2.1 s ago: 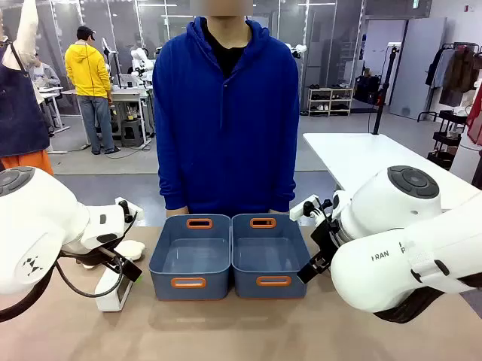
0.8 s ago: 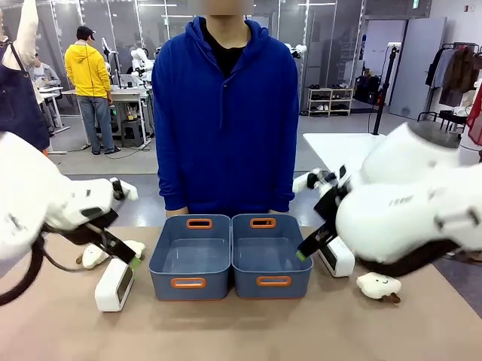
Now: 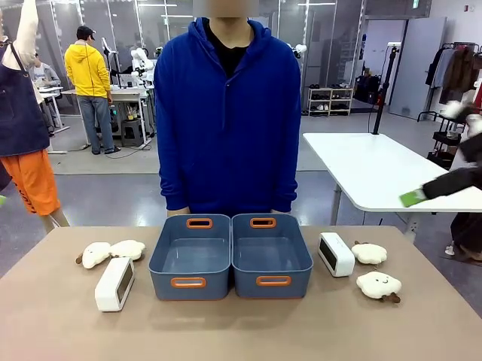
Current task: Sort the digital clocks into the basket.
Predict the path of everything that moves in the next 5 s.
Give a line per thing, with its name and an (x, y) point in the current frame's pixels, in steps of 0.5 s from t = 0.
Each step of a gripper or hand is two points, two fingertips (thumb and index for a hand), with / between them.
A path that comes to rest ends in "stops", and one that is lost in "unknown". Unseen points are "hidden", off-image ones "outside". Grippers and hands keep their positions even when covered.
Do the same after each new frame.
white cloud plush toy: (127, 250) (127, 250) (127, 250) (127, 250) (127, 250) (150, 247) (173, 245) (197, 243) (196, 253) (195, 261) (195, 261)
white cloud plush toy: (95, 255) (95, 255) (95, 255) (95, 255) (95, 255) (98, 254) (102, 253) stops
hand on the left: (187, 225)/(179, 233) (191, 224)/(183, 233) (176, 228)/(165, 237) (162, 232)/(148, 241) (148, 236)/(130, 245) (167, 236)/(154, 249) (187, 236)/(178, 252) (206, 235)/(202, 256) (204, 206)/(205, 219) (197, 191)/(199, 199) (182, 225)/(174, 235)
hand on the right: (272, 225)/(278, 234) (275, 225)/(281, 234) (279, 224)/(285, 232) (283, 222)/(289, 230) (287, 221)/(293, 229) (282, 220)/(288, 228) (278, 219)/(283, 227) (273, 218)/(279, 226) (278, 214)/(283, 221) (282, 212)/(287, 219) (286, 221)/(292, 227)
robot's right gripper: (420, 200)/(406, 201) (454, 211)/(455, 195) (453, 219)/(453, 200) (458, 219)/(459, 200) (458, 219)/(458, 200) (458, 219)/(459, 200) (458, 219)/(459, 200) (458, 219)/(459, 200) (455, 216)/(452, 200) (392, 212)/(372, 211) (357, 232)/(335, 234)

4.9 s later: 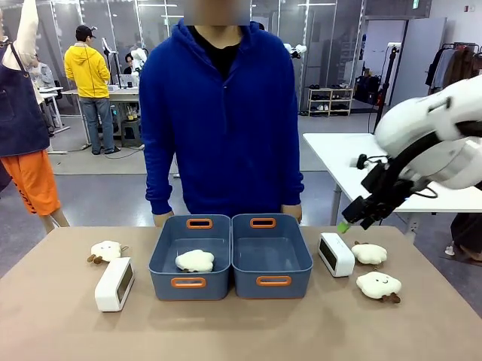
white digital clock: (336, 254) (336, 254) (335, 245) (335, 235) (334, 226) (306, 216) (284, 230) (279, 249) (282, 262) stops
white cloud plush toy: (369, 253) (369, 253) (369, 253) (369, 253) (369, 253) (369, 253) (369, 253) (369, 253) (357, 247) hidden (210, 196)
hand on the left: (172, 226)/(165, 235) (218, 222)/(211, 231) (215, 222)/(207, 231) (211, 221)/(204, 230) (208, 221)/(200, 230) (203, 223)/(196, 231) (201, 223)/(193, 231) (202, 221)/(195, 230) (204, 220)/(197, 229) (202, 220)/(194, 229) (192, 220)/(185, 229)
hand on the right: (284, 220)/(290, 227) (296, 222)/(302, 228) (293, 221)/(299, 227) (289, 219)/(295, 226) (286, 218)/(292, 226) (300, 206)/(309, 214) (337, 222)/(348, 228) (346, 240)/(370, 247) (344, 242)/(364, 256) outside (205, 198)/(213, 211)
robot's right gripper: (362, 229)/(340, 231) (349, 242)/(326, 246) (342, 259)/(330, 261) (336, 259)/(331, 259) (341, 229)/(328, 231) (317, 212)/(305, 216) (288, 231)/(277, 237) (287, 250)/(275, 258) (285, 246)/(269, 257) (289, 242)/(271, 255) (289, 243)/(270, 256)

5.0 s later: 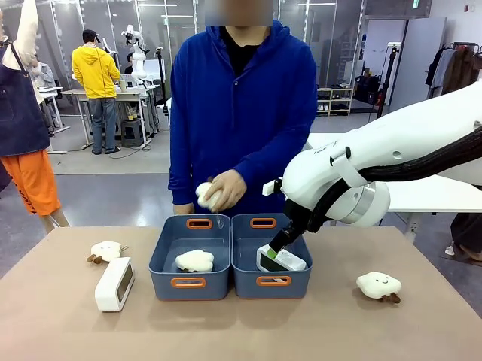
white cloud plush toy: (210, 196) (204, 212) (199, 228) (194, 241) stops
white cloud plush toy: (105, 252) (105, 252) (105, 252) (105, 252) (105, 252) (105, 252) (105, 252) (105, 252) (105, 252) (109, 247) (116, 234)
hand on the left: (192, 220)/(185, 229) (199, 221)/(192, 230) (205, 223)/(198, 232) (211, 225)/(203, 233) outside outside outside (187, 214)/(182, 224) (152, 210)/(139, 221) (139, 219)/(114, 233) (136, 216)/(117, 231)
hand on the right: (205, 198)/(213, 211) (233, 202)/(240, 212) (261, 205)/(267, 214) (284, 209)/(289, 216) (288, 213)/(294, 219) (292, 217)/(298, 222) (296, 223)/(302, 228) (299, 230)/(306, 237) (297, 230)/(303, 237) (291, 229)/(297, 237) outside
robot's left gripper: outside outside outside outside outside outside (87, 245)/(74, 249) (114, 261)/(91, 259) (122, 273)/(94, 271) (97, 236)/(69, 238) outside
robot's right gripper: (289, 243)/(270, 256) (289, 242)/(270, 255) (321, 215)/(304, 221) (407, 226)/(401, 217) (434, 238)/(425, 226) stops

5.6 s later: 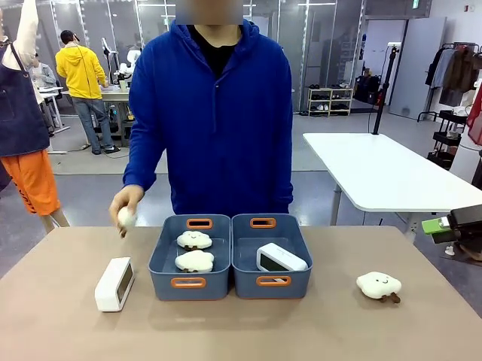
white digital clock: (115, 284) (115, 284) (115, 284) (115, 284) (115, 284) (115, 284) (115, 284) (119, 255) (136, 226) (202, 210) (247, 231)
white cloud plush toy: (126, 219) (183, 248) (195, 246) (187, 243) (181, 244) stops
hand on the left: (131, 212)/(120, 228) (199, 240)/(193, 257) (217, 236)/(208, 251) (204, 218)/(197, 227) outside outside outside outside (223, 224)/(215, 232) (220, 224)/(212, 232) outside
hand on the right: outside (286, 224)/(292, 232) (296, 222)/(301, 229) (296, 223)/(302, 229) (290, 221)/(297, 228) (289, 221)/(296, 228) (289, 223)/(296, 229) (299, 226)/(306, 233) (307, 227)/(314, 235) (320, 230)/(331, 237) (366, 259)/(391, 273)
robot's left gripper: outside outside outside (76, 242)/(54, 240) (118, 273)/(91, 265) (123, 280)/(93, 276) (119, 286)/(118, 286) (130, 279)/(116, 278) (145, 219)/(129, 217) (222, 210)/(207, 208) (261, 232)/(245, 232)

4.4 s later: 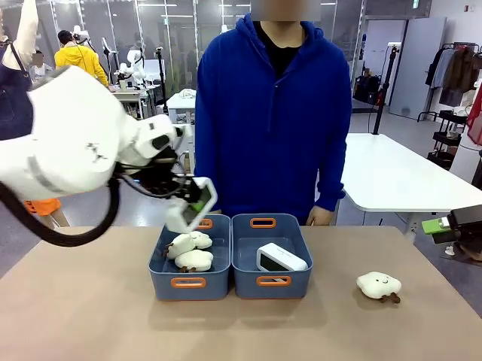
white digital clock: (191, 205) (247, 229) (247, 234) (249, 238) (253, 250) (257, 262) stops
white cloud plush toy: (379, 287) (379, 287) (372, 278) (343, 255) (291, 226) (240, 197) (198, 250) (204, 245) (212, 240) stops
hand on the left: (220, 224)/(212, 232) outside outside outside outside (187, 224)/(179, 232) (180, 222)/(172, 231) (194, 226)/(187, 234) outside outside outside
hand on the right: (307, 225)/(316, 230) (369, 251)/(394, 266) (356, 269)/(381, 283) (331, 248)/(351, 265) (284, 217)/(296, 238) (237, 185)/(241, 211) (192, 241)/(188, 259) (217, 187)/(210, 199) (310, 220)/(313, 225) (294, 208)/(295, 213) (295, 214)/(298, 219)
robot's left gripper: (205, 208)/(190, 206) (259, 229)/(243, 228) (261, 233)/(246, 235) (265, 226)/(238, 232) (255, 209)/(228, 219) (177, 203)/(157, 219) (67, 205)/(63, 225) outside outside stops

